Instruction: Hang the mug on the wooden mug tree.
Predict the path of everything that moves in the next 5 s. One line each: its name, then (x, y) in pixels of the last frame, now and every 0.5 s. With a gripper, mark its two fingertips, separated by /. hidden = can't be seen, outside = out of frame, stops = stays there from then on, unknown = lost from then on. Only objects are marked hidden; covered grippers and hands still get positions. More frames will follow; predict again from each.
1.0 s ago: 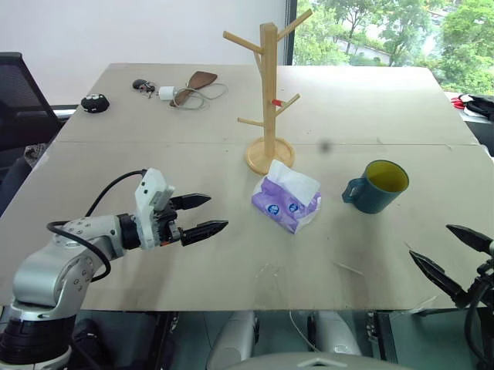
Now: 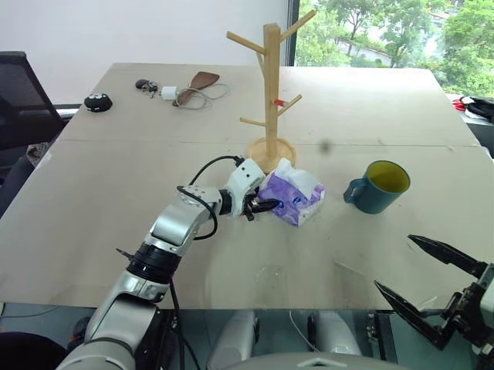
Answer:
purple tissue pack: (291, 193) (278, 187) (184, 166) (181, 165) (174, 167) (171, 168) (171, 168) (171, 168) (169, 169) (168, 169) (164, 169)
teal mug with yellow interior: (377, 187) (377, 187) (377, 187) (377, 187) (373, 185) (371, 183) (371, 183) (370, 181) (361, 170) (317, 110) (298, 101)
left gripper: (276, 193)/(283, 202) (259, 190)/(262, 193) (174, 177)/(177, 180) (144, 162)/(170, 170) (228, 207)/(225, 247) (234, 205)/(232, 246) (235, 208)/(235, 248) (235, 208)/(235, 247) (235, 201)/(236, 240) (215, 177)/(225, 213) (198, 175)/(213, 209)
right gripper: (408, 236)/(374, 281) (399, 230)/(366, 274) (381, 219)/(350, 260) (373, 203)/(340, 230) (368, 199)/(332, 211) (362, 191)/(325, 203) (362, 186)/(327, 196) (358, 185)/(328, 193) (344, 180)/(330, 186) (303, 122)/(295, 127) (285, 112)/(279, 115)

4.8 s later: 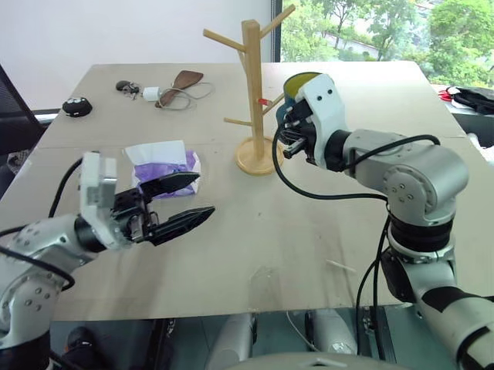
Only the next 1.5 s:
teal mug with yellow interior: (303, 103) (291, 98) (282, 109) (278, 124)
right gripper: (290, 113)/(284, 117) (277, 109)/(271, 113) (274, 113)/(260, 121) (291, 128)/(271, 143)

